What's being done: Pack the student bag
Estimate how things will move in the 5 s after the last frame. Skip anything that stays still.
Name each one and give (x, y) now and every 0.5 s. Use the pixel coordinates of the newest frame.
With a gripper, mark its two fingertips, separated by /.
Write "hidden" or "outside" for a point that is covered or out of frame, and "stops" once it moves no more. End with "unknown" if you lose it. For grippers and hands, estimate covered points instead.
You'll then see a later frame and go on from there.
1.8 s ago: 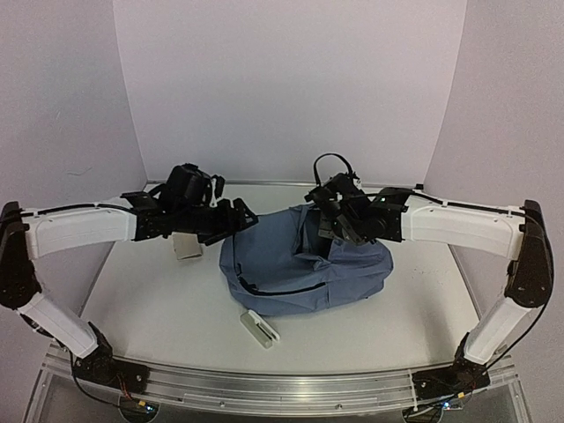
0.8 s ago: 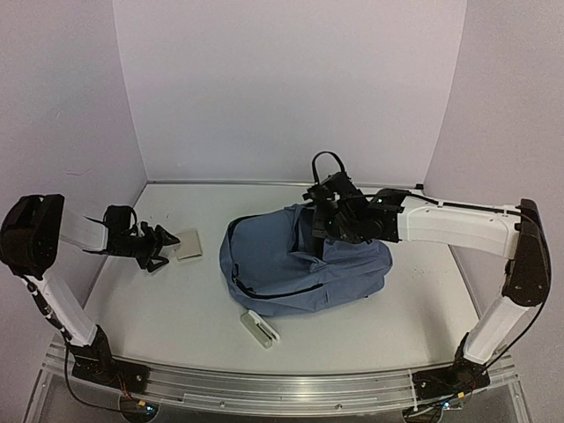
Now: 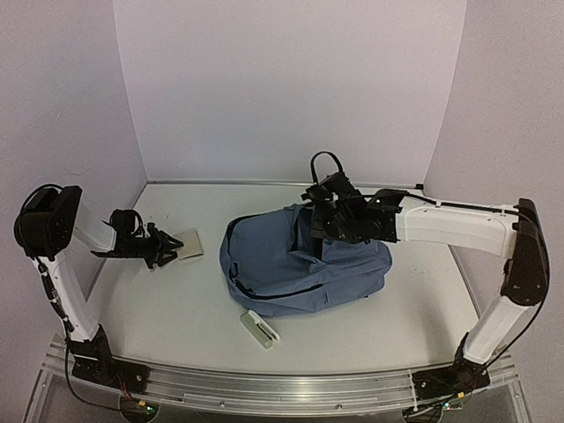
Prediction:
small beige wallet: (188, 244) (189, 243) (224, 241) (259, 238) (293, 235) (304, 233) (310, 234) (313, 235) (318, 237) hidden hidden
robot's left gripper: (177, 253)/(182, 244) (180, 247)/(181, 246) (194, 216)/(194, 215) (252, 245)/(252, 244) (281, 239)/(282, 238) (289, 238)/(290, 238) (309, 237)/(311, 235) (294, 241)/(304, 234) (304, 242)/(312, 237) (317, 241)/(321, 239) (279, 241)/(299, 235)

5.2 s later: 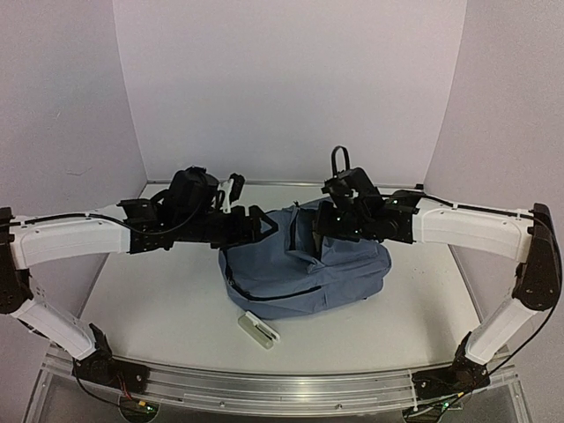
pale green and white stapler: (259, 330) (259, 330) (259, 330) (259, 330) (259, 330) (257, 331) (235, 331) (240, 302) (242, 300) (243, 294) (244, 266)
robot's left gripper: (252, 235)/(276, 228) (200, 239)/(223, 225) (191, 250)/(210, 231) (189, 248)/(208, 228) (189, 248)/(208, 228) (190, 252)/(208, 232) (197, 251)/(213, 233) (226, 278)/(235, 266) (233, 289)/(237, 279) (237, 294)/(239, 288) (231, 252)/(234, 247)
robot's right gripper: (317, 221)/(324, 223) (285, 211)/(317, 210) (234, 342)/(264, 322) (244, 350)/(277, 332) (256, 344)/(278, 332) (260, 342)/(270, 335) (242, 342)/(253, 333) (249, 323)/(260, 313) (253, 320)/(263, 309) (252, 316)/(263, 304) (264, 276)/(300, 255)

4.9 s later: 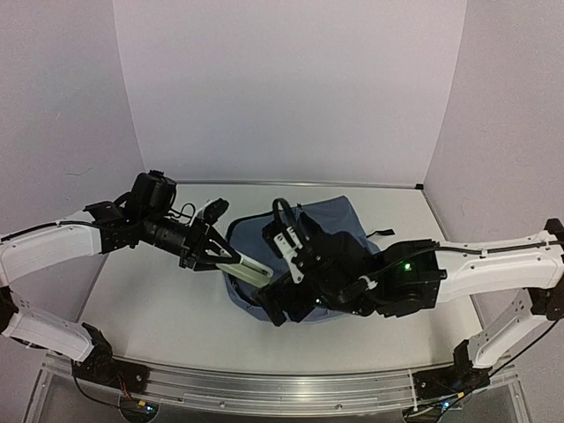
pale green and white stapler: (245, 269) (239, 246) (238, 233) (246, 236) (274, 239) (304, 233) (320, 239) (321, 248) (322, 252) hidden hidden
robot's left gripper: (236, 264)/(239, 259) (222, 232)/(227, 225) (231, 233)/(236, 226) (237, 239)/(242, 233) (265, 238)/(270, 231) (294, 233)/(299, 226) (318, 239)/(324, 234) (307, 248)/(325, 239) (299, 252)/(320, 245) (315, 254)/(330, 249) (311, 254)/(328, 250)
robot's right gripper: (255, 294)/(291, 267) (319, 237)/(350, 232) (322, 233)/(345, 227) (323, 234)/(340, 229) (330, 232)/(331, 232) stops

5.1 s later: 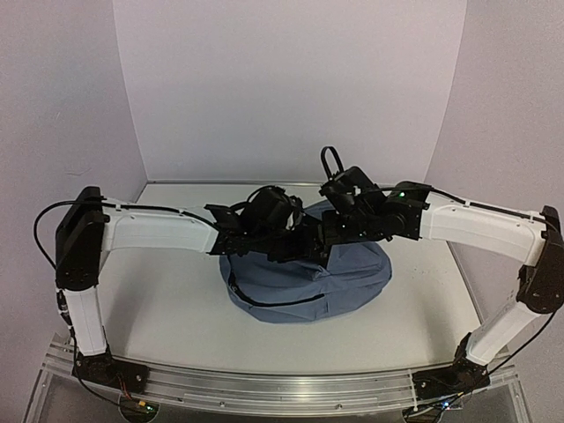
blue backpack: (305, 262) (300, 266) (297, 268) stops
robot's left gripper: (304, 252)/(322, 249) (242, 231)/(268, 223) (243, 237)/(267, 226) (241, 233)/(265, 220) (241, 233)/(264, 219) (241, 241)/(263, 228) (238, 244)/(260, 229) (240, 246)/(261, 230) (240, 246)/(261, 230) (247, 246)/(268, 230) (214, 235)/(242, 219)
robot's right gripper: (332, 228)/(332, 228) (316, 237)/(316, 237) (286, 256)/(297, 255) (283, 203)/(309, 206) (287, 202)/(307, 205) (275, 213)/(292, 216) (286, 216)/(293, 218) (286, 211)/(295, 215) (291, 211)/(292, 211) (297, 187)/(297, 187) (325, 202)/(343, 210)

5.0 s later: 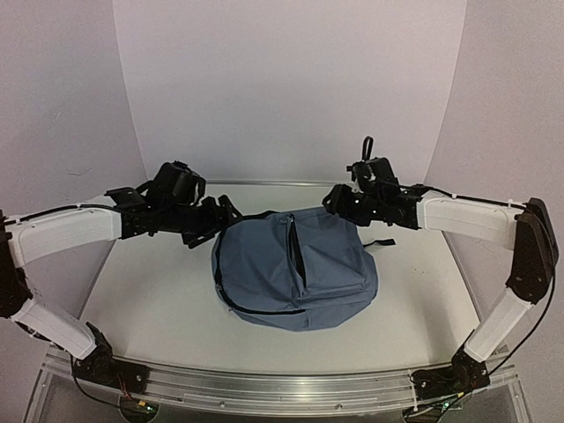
blue backpack: (294, 270) (294, 270) (292, 266) (267, 250) stops
robot's left gripper: (214, 235)/(242, 219) (201, 297)/(225, 279) (217, 274)/(218, 272) (191, 214)/(200, 206) (195, 216)/(213, 203) (252, 225)/(269, 213) (261, 239)/(279, 228) (260, 246)/(278, 235) (251, 246)/(270, 234) (209, 243)/(229, 226) (227, 215)/(247, 202)
robot's right gripper: (325, 202)/(343, 210) (343, 205)/(365, 214) (344, 202)/(366, 211) (335, 212)/(357, 217) (298, 203)/(312, 204) (288, 195)/(298, 206) (280, 197)/(288, 211) (277, 201)/(280, 207) (280, 202)/(280, 202) (273, 202)/(273, 202) (265, 207)/(265, 207)

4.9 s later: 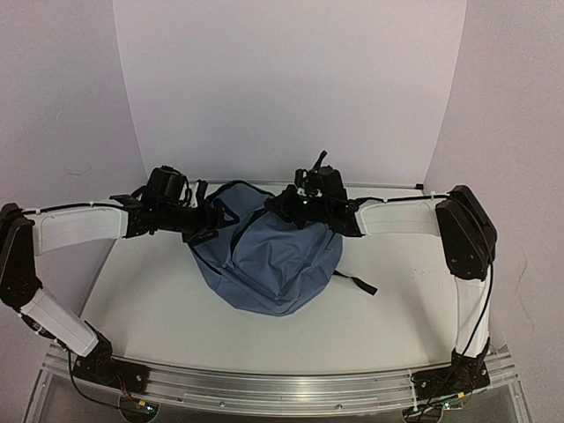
robot's left gripper: (217, 233)/(238, 220) (250, 208)/(269, 199) (264, 204)/(275, 199) (269, 204)/(269, 204) (269, 201)/(269, 201) (269, 199)/(269, 199) (259, 198)/(261, 194) (232, 181)/(244, 169) (238, 216)/(249, 204) (245, 219)/(255, 208) (252, 215)/(260, 205)
robot's right gripper: (267, 206)/(267, 206) (266, 210)/(266, 210) (267, 210)/(267, 210) (268, 211)/(268, 211) (266, 208)/(266, 208) (264, 207)/(264, 207) (229, 213)/(246, 213) (292, 185)/(317, 190) (300, 205)/(322, 210) (302, 213)/(324, 218) (303, 211)/(325, 217)

